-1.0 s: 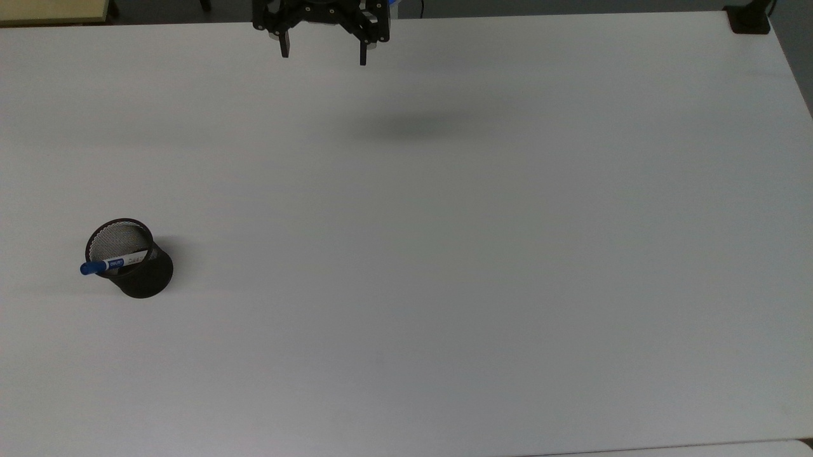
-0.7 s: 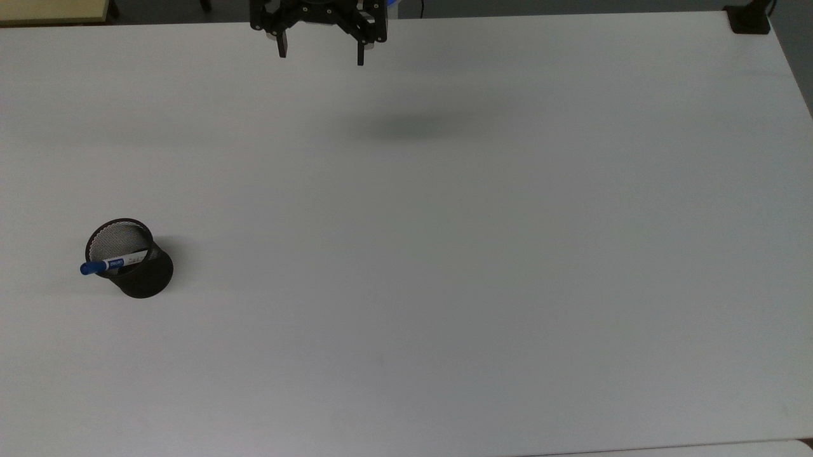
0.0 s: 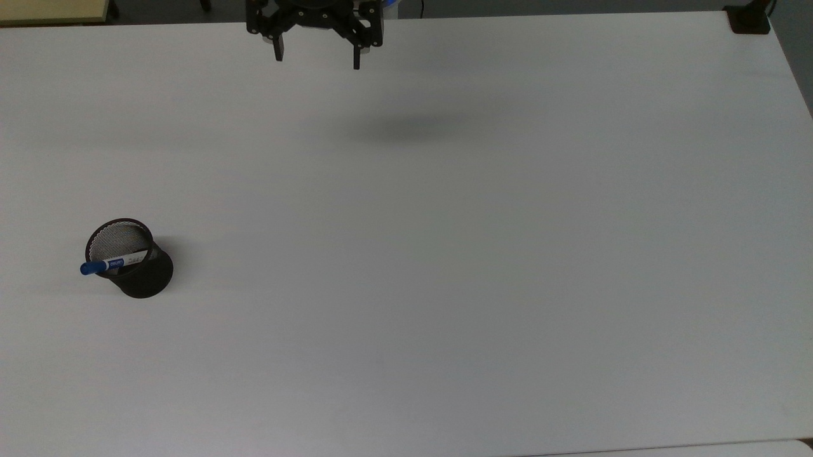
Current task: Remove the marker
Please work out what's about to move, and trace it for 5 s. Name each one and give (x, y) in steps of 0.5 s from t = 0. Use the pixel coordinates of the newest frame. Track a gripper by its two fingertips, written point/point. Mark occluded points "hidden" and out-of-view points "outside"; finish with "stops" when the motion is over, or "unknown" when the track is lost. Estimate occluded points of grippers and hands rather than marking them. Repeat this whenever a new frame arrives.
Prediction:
blue and white marker: (117, 261) (117, 261) (117, 261) (117, 261) (117, 261) (117, 261) (113, 261) (97, 256) (87, 238) (178, 221) (248, 226)
gripper: (282, 55)/(352, 63) (211, 88)/(279, 103) (106, 161)/(168, 184) (54, 218)/(108, 245) (60, 253)/(99, 274) (77, 272)/(95, 282) (79, 275)/(89, 280) (60, 272)/(70, 277) (33, 252)/(44, 257) (144, 244)/(157, 248) (237, 254)/(250, 255)

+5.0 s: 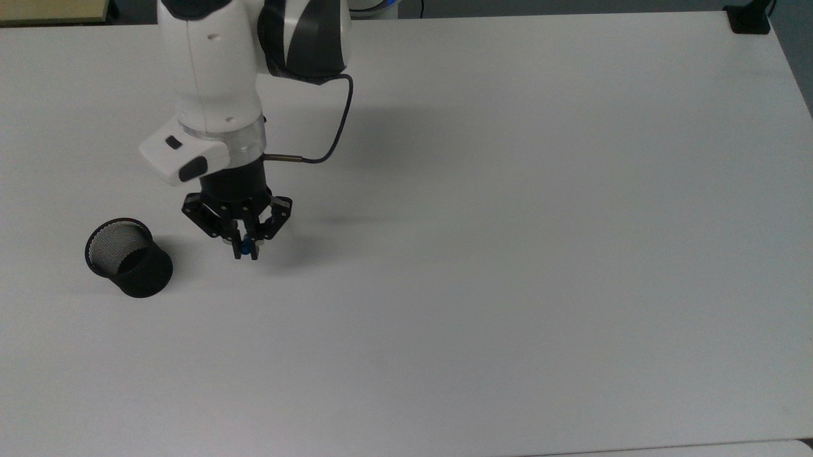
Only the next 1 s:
blue and white marker: (248, 226) (295, 241) (300, 250)
gripper: (237, 254)/(250, 255) (289, 270)/(301, 269) (281, 271)/(333, 268)

